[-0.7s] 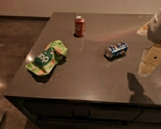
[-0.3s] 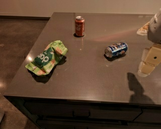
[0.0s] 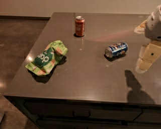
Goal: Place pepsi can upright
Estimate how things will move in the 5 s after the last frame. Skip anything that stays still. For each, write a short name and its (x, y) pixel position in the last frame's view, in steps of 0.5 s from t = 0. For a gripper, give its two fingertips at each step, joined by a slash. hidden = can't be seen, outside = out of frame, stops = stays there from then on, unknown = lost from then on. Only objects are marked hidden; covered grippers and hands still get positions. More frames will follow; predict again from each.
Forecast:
blue Pepsi can: (116, 50) (116, 50) (116, 50) (116, 50) (116, 50) (116, 50) (115, 49) (115, 47) (116, 43) (118, 37) (120, 33)
robot gripper: (139, 71)/(135, 31) (135, 64)/(129, 28) (133, 59)/(123, 28) (132, 57)/(118, 30) (131, 57)/(115, 32) (129, 58)/(111, 34) (124, 55)/(112, 38) (120, 51)/(113, 40) (121, 47)/(114, 37) (125, 41)/(117, 30) (128, 37)/(117, 26)

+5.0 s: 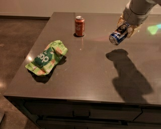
blue Pepsi can: (120, 33) (120, 33) (121, 33) (122, 34) (124, 35) (122, 36) (120, 37) (118, 38) (116, 39) (116, 40) (116, 41)
robot gripper: (128, 37)/(117, 26) (128, 36)/(117, 25) (128, 35)/(117, 26) (128, 33)/(118, 26) (128, 32)/(118, 27) (126, 32)/(117, 29) (123, 32)/(114, 32) (121, 33)/(112, 34) (120, 34)/(110, 36) (120, 35)/(110, 37) (121, 36)/(110, 38)

